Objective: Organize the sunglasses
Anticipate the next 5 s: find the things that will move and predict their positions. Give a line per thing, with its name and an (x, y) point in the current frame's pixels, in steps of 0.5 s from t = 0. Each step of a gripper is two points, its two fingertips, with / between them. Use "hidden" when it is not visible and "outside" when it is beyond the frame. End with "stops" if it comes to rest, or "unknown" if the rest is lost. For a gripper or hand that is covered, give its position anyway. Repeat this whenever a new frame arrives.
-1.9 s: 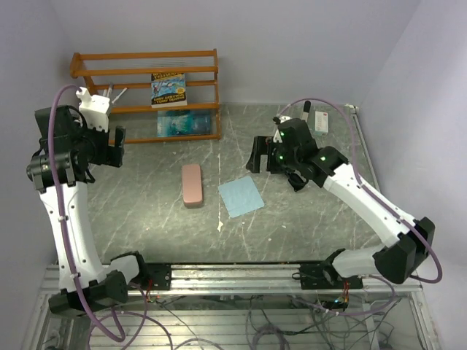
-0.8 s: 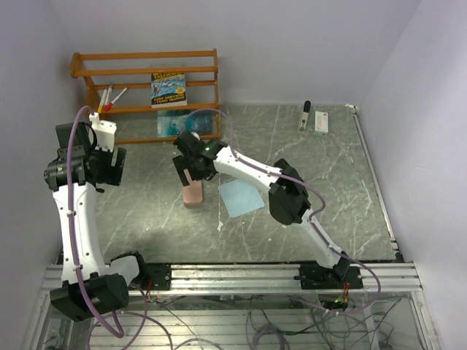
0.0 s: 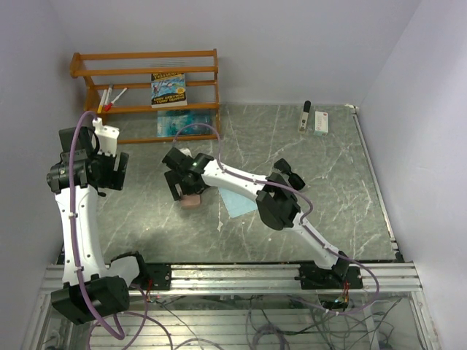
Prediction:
pink glasses case: (190, 187) (189, 191) (178, 179) (172, 174) (169, 167) (163, 163) (164, 159) (166, 158) (161, 156) (159, 156) (154, 158)
robot's left gripper: (92, 176)/(119, 181) (95, 178)/(121, 183) (109, 173)/(133, 181) (123, 159)/(145, 168) (141, 158)/(156, 166) (147, 150)/(161, 163) (151, 142)/(162, 154) (153, 139)/(162, 152) (149, 133)/(161, 146) (149, 135)/(160, 145) (148, 137)/(159, 145)
robot's right gripper: (179, 198)/(201, 190) (184, 201)/(200, 196) (177, 187)/(193, 181) (168, 185)/(183, 178) (166, 181)/(179, 173) (164, 176)/(169, 170) (166, 171)/(163, 168) (168, 172)/(161, 169) (164, 170)/(156, 167) (161, 171)/(152, 167) (150, 174)/(146, 169)

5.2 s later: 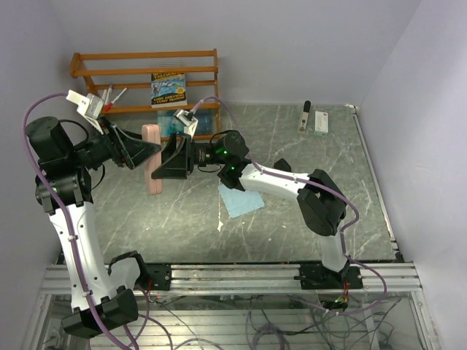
pink glasses case: (153, 159) (155, 159) (158, 160) (162, 157) (167, 152) (169, 147) (168, 143) (166, 137) (155, 134) (152, 134) (149, 136)
robot's left gripper: (148, 138)/(159, 146) (145, 139)/(158, 145) (145, 141)/(158, 148) (146, 141)/(158, 147) (148, 139)/(158, 145) (147, 135)/(156, 141) (146, 132)/(155, 139) (142, 129)/(156, 139) (141, 126)/(154, 132) (140, 124)/(151, 126) (141, 121)/(148, 121)
robot's right gripper: (150, 175)/(146, 169) (156, 173)/(151, 168) (163, 172)/(156, 168) (167, 169)/(158, 167) (175, 158)/(165, 160) (178, 153)/(168, 157) (169, 150)/(169, 154) (179, 137)/(179, 138) (157, 143)/(157, 144) (152, 145)/(153, 145) (149, 146)/(148, 146)

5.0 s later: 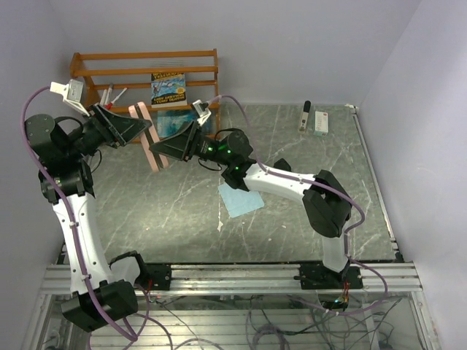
pink glasses case: (149, 136) (153, 135) (158, 133) (155, 134) (149, 137) (147, 143) (150, 151) (152, 160) (164, 171) (181, 180) (192, 176)
robot's left gripper: (141, 122)/(148, 121) (141, 121)/(148, 121) (145, 124)/(150, 124) (148, 124)/(151, 128) (139, 111)/(145, 113) (139, 123)/(144, 122) (145, 141)/(151, 141) (143, 145)/(150, 145) (152, 159)/(157, 159) (172, 166)/(175, 166) (184, 160)/(186, 161)
robot's right gripper: (150, 146)/(149, 146) (149, 146)/(146, 146) (168, 136)/(161, 140) (180, 129)/(168, 136) (173, 138)/(167, 144) (163, 155)/(162, 159) (142, 167)/(145, 170) (162, 184)/(163, 184) (169, 190)/(170, 190) (179, 182)/(179, 182) (195, 183)/(196, 184)

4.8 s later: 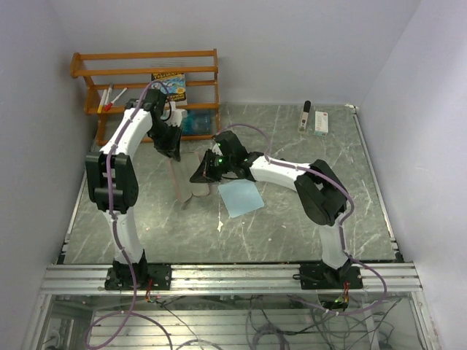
pink glasses case: (189, 176) (199, 175) (197, 176) (195, 177) (193, 176) (191, 173) (181, 169) (170, 161) (162, 162) stops
robot's left gripper: (178, 160)/(180, 160) (184, 158)/(192, 160) (173, 152)/(190, 157) (175, 168)/(192, 172) (188, 172)/(188, 172) (180, 166)/(181, 166) (168, 158)/(168, 158) (155, 145)/(155, 145) (147, 148)/(147, 148) (145, 151)/(149, 156) (139, 139)/(150, 149)
robot's right gripper: (191, 180)/(191, 181) (199, 184)/(200, 185) (202, 190)/(202, 190) (193, 190)/(194, 190) (189, 189)/(190, 189) (188, 191)/(189, 191) (202, 176)/(204, 178) (227, 186)/(229, 187) (228, 189)/(232, 190) (229, 187)/(235, 189) (239, 188)/(247, 190)

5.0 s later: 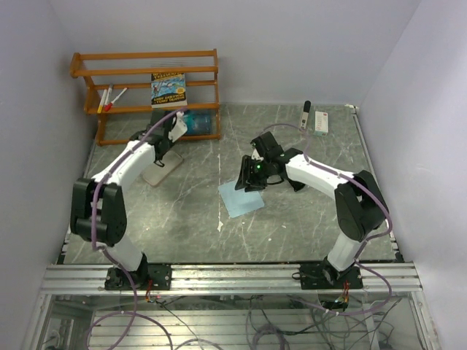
robot's left gripper: (140, 142)/(150, 152) (148, 143)/(161, 152) (151, 155)/(164, 163) (176, 166)/(187, 177) (206, 184)/(213, 195) (214, 183)/(223, 192) (195, 166)/(206, 172) (198, 171)/(208, 177) (208, 192)/(221, 200) (216, 202)/(229, 208) (220, 203)/(233, 207)
robot's right gripper: (237, 188)/(245, 190) (263, 205)/(272, 205) (263, 204)/(270, 205) (263, 203)/(266, 203) (264, 203)/(265, 203) (261, 203)/(269, 204) (258, 200)/(265, 200) (255, 203)/(256, 203) stops

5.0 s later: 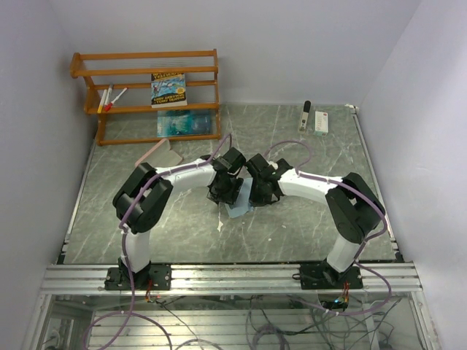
light blue cleaning cloth: (239, 197) (239, 197) (241, 198) (244, 199) (247, 201) (249, 203) (247, 198) (242, 189) (241, 194) (242, 199) (242, 186)
robot's left gripper: (220, 203)/(233, 207) (225, 203)/(234, 206) (227, 206)/(238, 209) (229, 209)/(241, 213) (237, 212)/(243, 213) (245, 213)/(245, 213) (237, 207)/(237, 207) (242, 188)/(242, 188) (238, 202)/(238, 202) (232, 199)/(232, 199) (234, 179)/(234, 179)
robot's right gripper: (252, 205)/(253, 205) (252, 205)/(253, 205) (253, 208)/(253, 208) (255, 212)/(256, 212) (257, 213)/(258, 214) (260, 216)/(261, 216) (259, 208)/(260, 208) (252, 186)/(253, 186) (252, 185)/(253, 185) (257, 193)/(258, 194) (253, 183)/(254, 184)

